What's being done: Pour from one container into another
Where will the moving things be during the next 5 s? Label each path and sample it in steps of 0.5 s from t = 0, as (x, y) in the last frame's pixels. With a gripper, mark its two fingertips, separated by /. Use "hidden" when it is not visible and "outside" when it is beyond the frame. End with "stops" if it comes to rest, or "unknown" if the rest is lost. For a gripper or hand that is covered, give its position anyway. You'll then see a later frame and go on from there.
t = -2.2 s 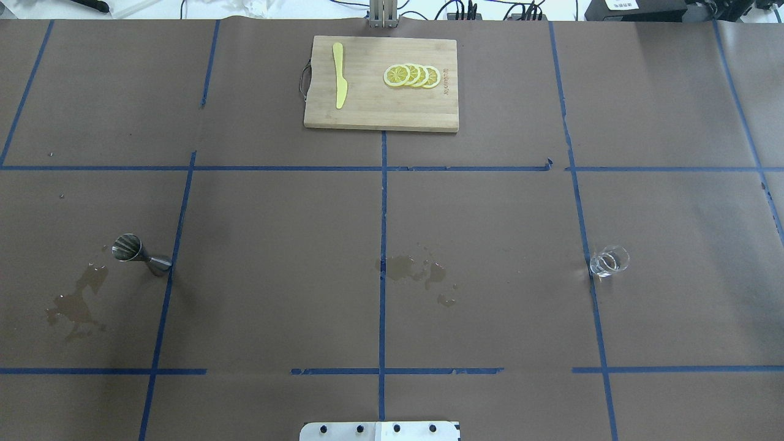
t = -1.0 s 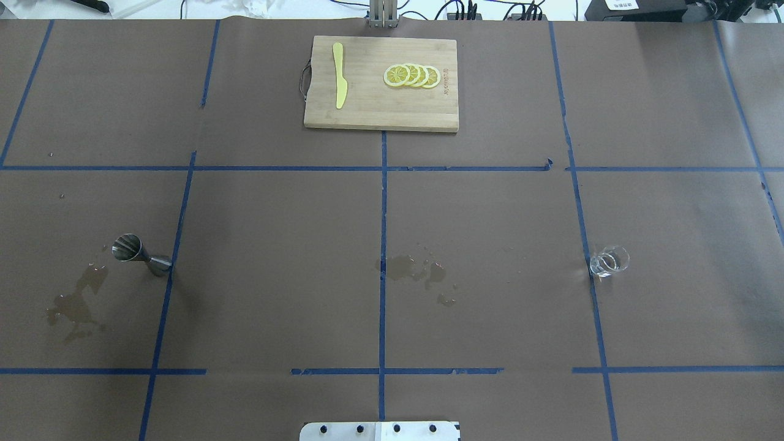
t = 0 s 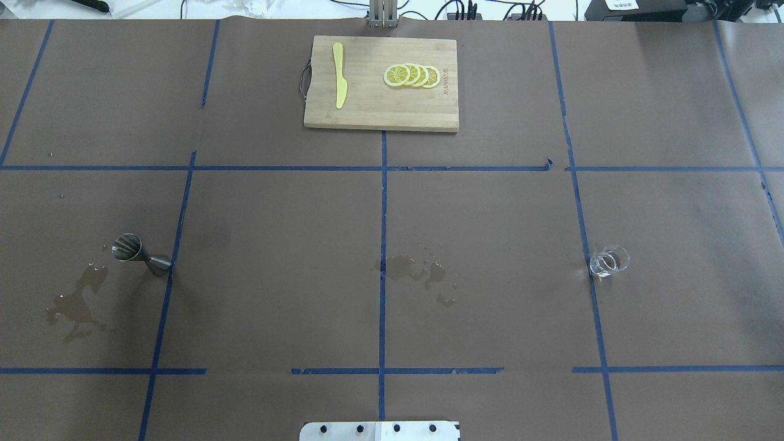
robot's left gripper: outside outside/(20, 207) (24, 190)/(57, 205) (47, 218)/(86, 233) (71, 254)/(114, 271) (77, 273)/(123, 290) (99, 278)/(143, 294) (120, 283)/(163, 298) (117, 271)/(160, 285) (107, 251)/(152, 262) (114, 251)/(158, 261)

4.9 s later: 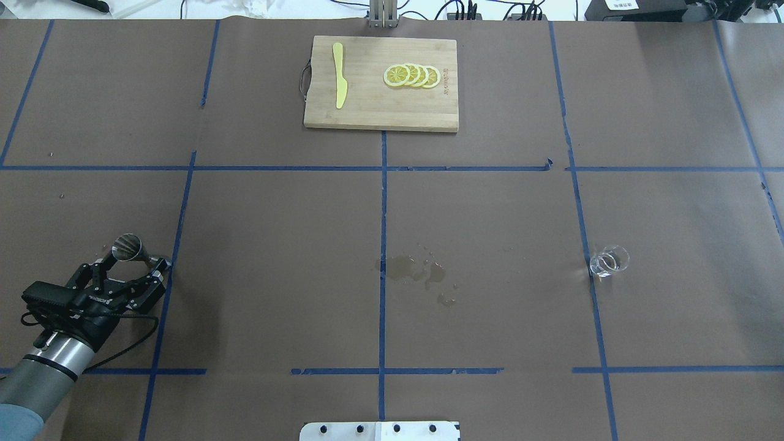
steel jigger: (141, 255) (141, 255) (141, 255) (140, 254) (139, 250) (138, 236) (130, 218) (153, 217) (192, 219) (223, 223) (246, 231)
robot's left gripper: (113, 251)/(157, 261) (119, 252)/(163, 261) (121, 248)/(160, 256) (125, 246)/(159, 253) (145, 248)/(154, 251) (145, 230)/(154, 234) (141, 204)/(152, 208) (150, 204)/(160, 209) (200, 203)/(210, 209) (229, 208)/(239, 215) (257, 217)/(267, 224)
robot's right gripper: outside outside outside outside outside outside outside outside outside (744, 162)/outside (656, 191)/(702, 188)

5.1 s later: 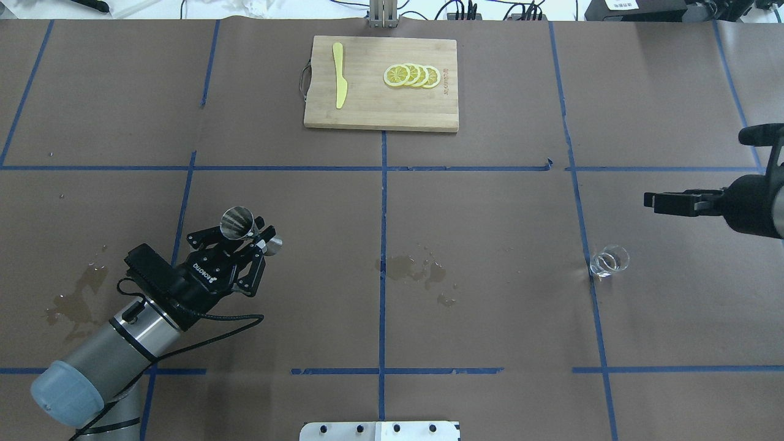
steel jigger: (249, 232) (263, 232) (274, 231) stops
robot's left gripper: (259, 218)/(268, 225) (272, 226)/(282, 233) (283, 220)/(293, 228) stops
robot's right gripper: (649, 195)/(695, 192) (605, 235)/(656, 228) (592, 262)/(645, 259) (585, 262)/(636, 264) (584, 261)/(632, 264) (587, 263)/(635, 265) (577, 267)/(623, 269) (574, 266)/(620, 268) (578, 258)/(625, 261) (580, 255)/(623, 258) (587, 251)/(614, 253)

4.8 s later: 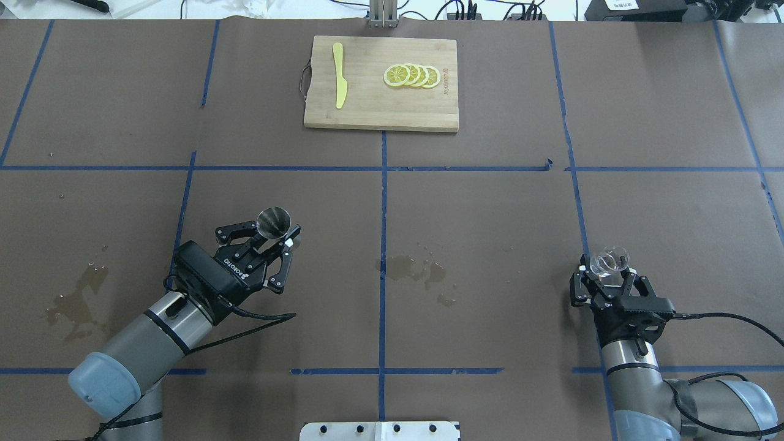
steel jigger: (278, 228) (277, 228) (277, 229) (288, 235) (324, 235) (351, 235) (369, 233) (386, 232) (408, 235) (418, 234) (419, 234)
small clear glass cup: (609, 261) (608, 257) (596, 243) (569, 227) (534, 222) (511, 228) (503, 229) (486, 228) (460, 222) (455, 219) (457, 216)
robot's left gripper: (286, 217)/(295, 225) (285, 217)/(295, 225) (285, 218)/(295, 226) (294, 225)/(303, 233) (328, 224)/(337, 232) (353, 225)/(361, 233) (371, 222)/(379, 230) (389, 223)/(398, 231) (410, 227)/(418, 235) (419, 227)/(428, 235) (420, 227)/(428, 235)
robot's right gripper: (582, 254)/(620, 256) (589, 248)/(614, 249) (577, 235)/(604, 235) (546, 218)/(575, 217) (513, 213)/(542, 211) (490, 222)/(520, 217) (485, 225)/(515, 218) (464, 222)/(495, 213) (439, 217)/(471, 208) (435, 212)/(467, 202) (439, 209)/(470, 198)

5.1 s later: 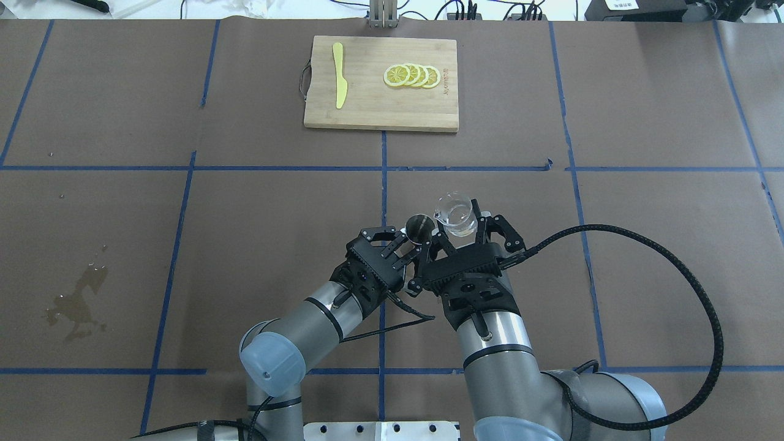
robot's right gripper: (439, 209)/(470, 198) (442, 209)/(473, 197) (444, 210)/(473, 196) (446, 210)/(473, 194) (445, 206)/(472, 190) (447, 205)/(472, 187) (450, 202)/(473, 184) (451, 202)/(472, 182) (451, 201)/(472, 181) (455, 197)/(473, 176) (458, 195)/(475, 174)

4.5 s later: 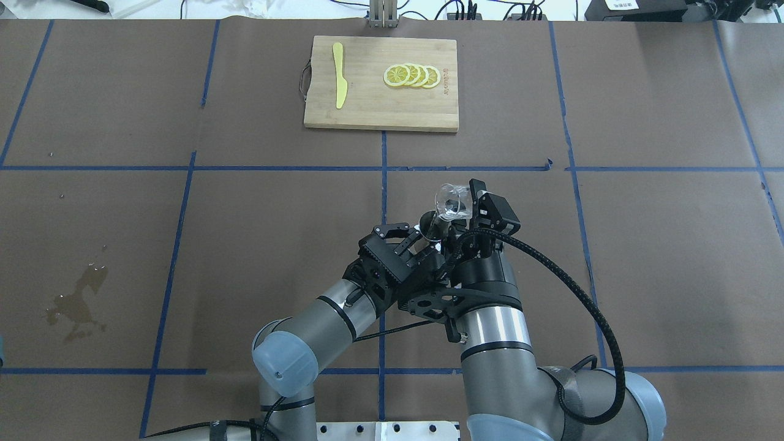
steel jigger: (432, 230) (433, 230) (433, 230) (433, 230) (433, 230) (433, 229) (429, 228) (358, 229) (252, 231) (146, 234) (83, 244)
small clear glass cup: (454, 203) (456, 202) (458, 201) (459, 200) (459, 199) (458, 199) (461, 199) (493, 203) (539, 209) (586, 215) (597, 215)
robot's left gripper: (434, 223)/(443, 231) (434, 223)/(443, 231) (434, 223)/(443, 231) (435, 223)/(444, 231) (435, 222)/(444, 231) (435, 222)/(444, 230) (433, 220)/(442, 229) (397, 212)/(405, 221) (310, 207)/(319, 215) (173, 223)/(182, 231) (90, 229)/(99, 235)
robot's right gripper: (455, 197)/(473, 176) (458, 195)/(475, 174) (462, 193)/(478, 172) (462, 192)/(477, 170) (461, 191)/(476, 169) (457, 191)/(477, 170) (451, 192)/(479, 175) (470, 196)/(502, 186) (539, 205)/(569, 200) (576, 209)/(604, 205) (577, 211)/(605, 207)

